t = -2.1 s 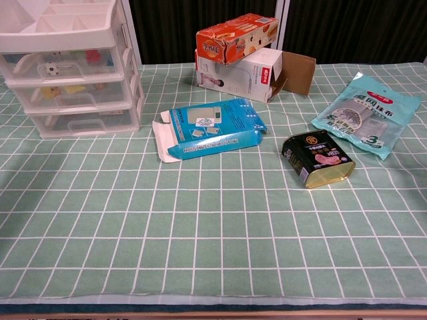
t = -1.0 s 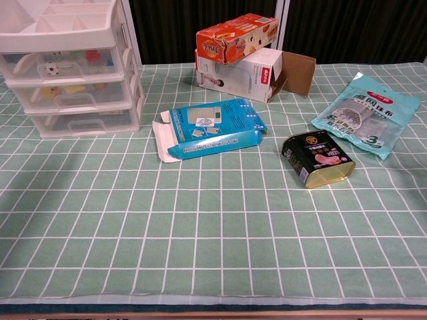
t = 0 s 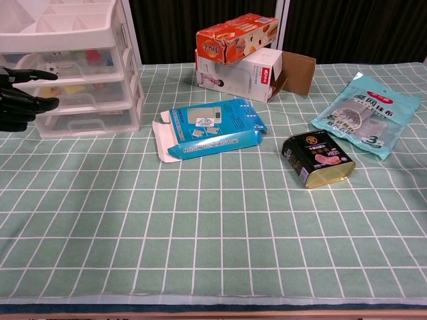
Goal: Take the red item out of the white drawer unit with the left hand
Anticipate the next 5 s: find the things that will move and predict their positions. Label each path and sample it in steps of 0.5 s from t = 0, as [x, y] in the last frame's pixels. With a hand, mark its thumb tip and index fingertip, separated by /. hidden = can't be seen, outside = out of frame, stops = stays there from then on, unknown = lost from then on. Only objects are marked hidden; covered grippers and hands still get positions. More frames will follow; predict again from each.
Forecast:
left robot hand: [58, 101]/[57, 77] [70, 94]/[66, 74] [78, 92]/[73, 75] [85, 91]/[79, 78] [87, 90]/[84, 78] [86, 93]/[87, 82] [82, 98]/[87, 86] [80, 102]/[88, 89] [67, 97]/[79, 76] [45, 73]/[60, 47] [38, 73]/[51, 51]

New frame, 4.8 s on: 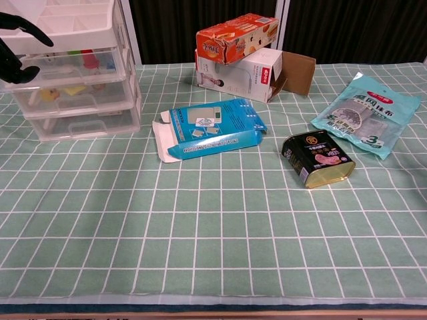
small red plastic cap: [89, 59] [89, 59] [88, 62] [87, 69] [85, 75] [85, 82] stops
clear plastic drawer: [63, 61] [63, 62] [62, 66] [61, 74] [60, 83] [59, 89] stops
left robot hand: [39, 69]/[52, 45] [37, 79]/[50, 58] [37, 87]/[49, 71] [35, 93]/[50, 83] [29, 101]/[46, 92] [28, 108]/[47, 99] [27, 102]/[46, 89] [25, 73]/[43, 49] [34, 63]/[53, 45] [51, 73]/[64, 59] [65, 80]/[77, 67]

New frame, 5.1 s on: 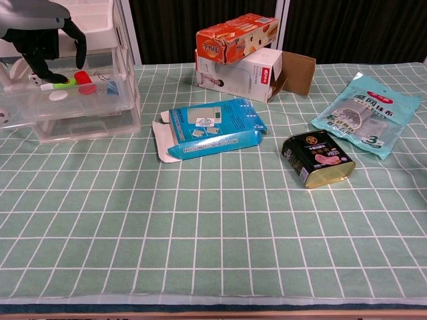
small red plastic cap: [85, 83] [85, 83] [84, 83] [83, 82] [79, 63] [76, 54] [73, 101] [60, 182] [52, 214] [55, 219] [55, 219]
left robot hand: [68, 81]/[79, 68] [75, 83]/[85, 73] [77, 84]/[86, 75] [76, 83]/[84, 75] [71, 65]/[80, 55] [65, 54]/[79, 43] [60, 100]/[78, 90] [48, 182]/[66, 173] [41, 214]/[58, 205] [31, 231]/[69, 205] [17, 185]/[77, 120]

